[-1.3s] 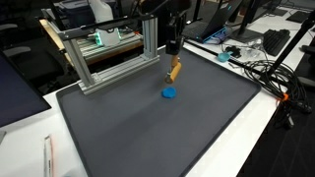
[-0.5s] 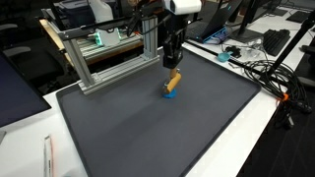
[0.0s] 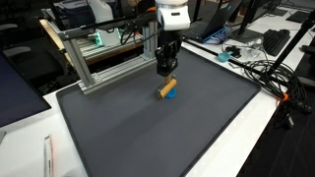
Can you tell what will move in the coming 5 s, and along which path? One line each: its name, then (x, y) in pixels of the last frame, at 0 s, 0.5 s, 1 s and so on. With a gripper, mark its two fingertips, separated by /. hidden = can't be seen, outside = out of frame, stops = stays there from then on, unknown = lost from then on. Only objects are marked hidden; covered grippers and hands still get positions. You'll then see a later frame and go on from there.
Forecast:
gripper: (165, 70)/(171, 65) (167, 71)/(173, 66) (168, 72)/(174, 66) (169, 72)/(175, 66) (171, 72)/(176, 66) (172, 72)/(177, 67) (171, 72)/(176, 67) (173, 73)/(178, 67) (173, 73)/(178, 67) (175, 73)/(180, 67) (177, 73)/(182, 68)

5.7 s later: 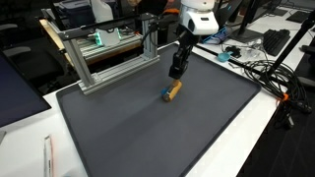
wooden roller: (173, 89) (170, 88) (168, 87) (167, 86) (173, 88) (183, 90) (184, 87) (180, 78) (177, 74) (175, 78) (171, 86)
gripper: (177, 73)/(181, 68) (172, 72)/(176, 66) (171, 72)/(175, 66) (171, 72)/(175, 66) (177, 73)/(181, 67) (185, 76)/(188, 70) (191, 69)/(191, 63) (190, 47)/(185, 42) (182, 53)/(175, 48) (181, 59)/(175, 54) (177, 71)/(170, 65)

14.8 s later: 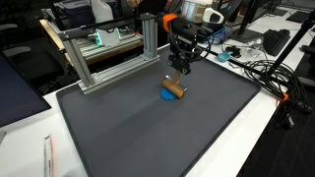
wooden roller: (174, 86) (175, 85) (173, 86) (170, 88) (168, 89) (169, 88) (174, 82) (179, 75) (176, 73) (172, 72) (169, 76)
gripper: (184, 69)/(176, 64) (184, 68)/(176, 64) (183, 70)/(175, 65) (176, 73)/(169, 68) (175, 74)/(168, 68) (175, 74)/(169, 68) (179, 60)/(174, 54) (178, 55)/(177, 48) (173, 53)/(177, 47) (169, 55)/(175, 49) (168, 57)/(174, 52)

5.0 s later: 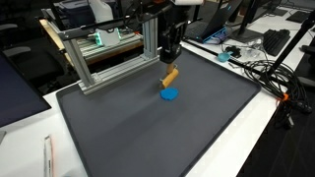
wooden roller: (169, 76) (173, 85) (173, 88) (172, 88) (172, 88) (172, 88) (169, 87) (166, 85) (175, 90) (181, 93) (182, 94)
gripper: (168, 57)/(174, 52) (172, 69)/(178, 64) (172, 73)/(178, 67) (173, 73)/(178, 68) (173, 73)/(179, 68) (173, 73)/(178, 68) (172, 73)/(177, 67) (169, 72)/(174, 67) (177, 75)/(182, 70) stops

